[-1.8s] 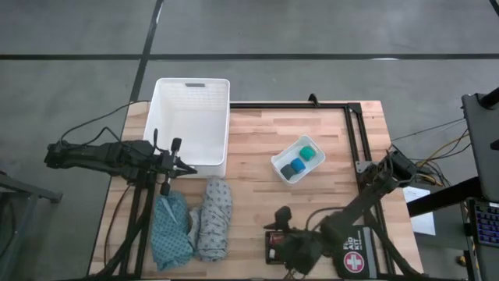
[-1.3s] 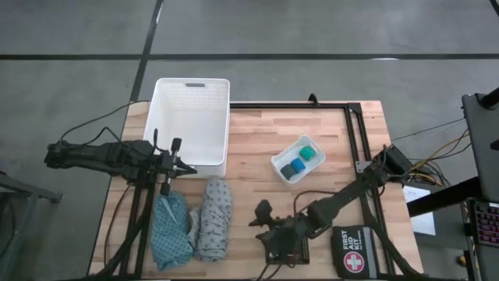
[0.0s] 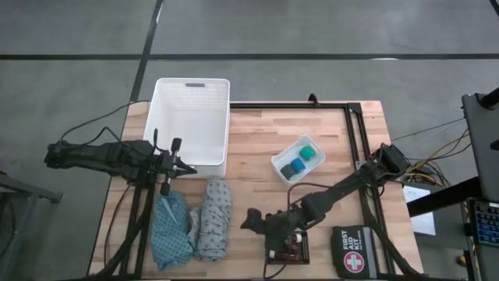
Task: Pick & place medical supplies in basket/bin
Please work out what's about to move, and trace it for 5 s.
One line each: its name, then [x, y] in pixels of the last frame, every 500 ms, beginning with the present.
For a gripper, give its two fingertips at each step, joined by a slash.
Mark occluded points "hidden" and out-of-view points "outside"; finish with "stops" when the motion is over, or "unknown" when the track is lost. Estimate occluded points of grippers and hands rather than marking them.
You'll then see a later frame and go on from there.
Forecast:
robot's right gripper: [256, 232]/[242, 227] [249, 233]/[235, 224] [243, 226]/[230, 215] [245, 232]/[231, 223] [236, 230]/[222, 223] [228, 226]/[214, 219] [219, 226]/[206, 220] [215, 223]/[203, 213] [217, 222]/[204, 213] [215, 221]/[206, 215] [210, 217]/[208, 215]

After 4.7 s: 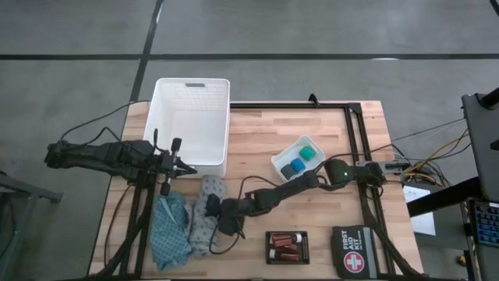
grey patterned rolled gown: [206, 216] [209, 216] [212, 215] [217, 214] [228, 211] [233, 186] [237, 160] [235, 127] [225, 106] [209, 93] [207, 104]
robot's right gripper: [212, 218]/[206, 214] [209, 216]/[208, 215] [214, 212]/[213, 211] [224, 218]/[223, 217] [231, 213]/[230, 212] [246, 199]/[245, 198] [243, 168]/[243, 166] [241, 127]/[241, 125] [231, 105]/[231, 102] [214, 90]/[214, 88] [198, 102]/[198, 100]

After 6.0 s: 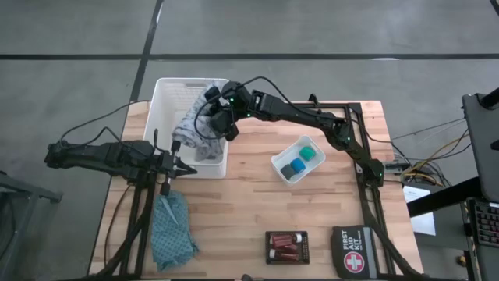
grey patterned rolled gown: [202, 126] [204, 127] [205, 125] [205, 125] [204, 128] [202, 139] stops
robot's right gripper: [204, 120]/[203, 118] [207, 126]/[206, 124] [207, 126]/[205, 125] [207, 126]/[205, 125] [208, 128]/[203, 124] [208, 129]/[202, 122] [207, 127]/[201, 119] [224, 122]/[220, 116] [236, 133]/[235, 131] [238, 137]/[238, 137] [234, 147]/[234, 147]

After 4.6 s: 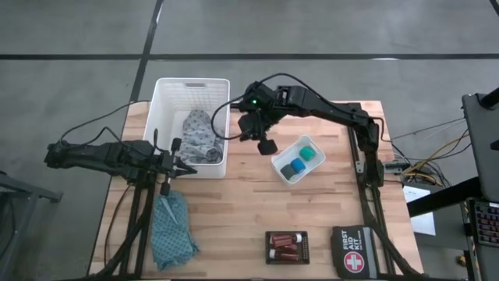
robot's right gripper: [241, 141]/[241, 141] [229, 152]/[229, 152] [230, 170]/[230, 170] [264, 157]/[264, 157] [298, 148]/[298, 148] [312, 141]/[312, 141] [324, 143]/[324, 143] [321, 145]/[321, 145] [316, 151]/[316, 151] stops

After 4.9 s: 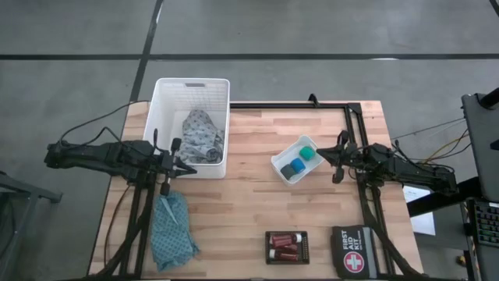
robot's left gripper: [197, 172]/[197, 172] [197, 168]/[197, 168] [197, 158]/[197, 158] [197, 153]/[197, 153] [183, 178]/[183, 179] [174, 202]/[180, 205] [169, 215]/[183, 222] [155, 225]/[174, 228] [157, 228]/[176, 228] [163, 230]/[180, 229] [164, 229]/[181, 228]

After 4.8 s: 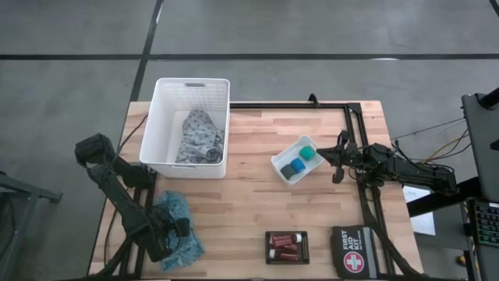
blue patterned rolled gown: [177, 232] [177, 232] [182, 228] [186, 225] [194, 208] [201, 191] [181, 130] [173, 112] [174, 118] [175, 124] [176, 129]
robot's left gripper: [163, 229]/[181, 229] [167, 229]/[179, 228] [173, 227]/[179, 227] [182, 222]/[187, 223] [201, 210]/[204, 215] [202, 186]/[206, 193] [181, 132]/[187, 137] [172, 114]/[178, 118] [171, 102]/[177, 104] [175, 113]/[181, 114] [174, 128]/[180, 129]

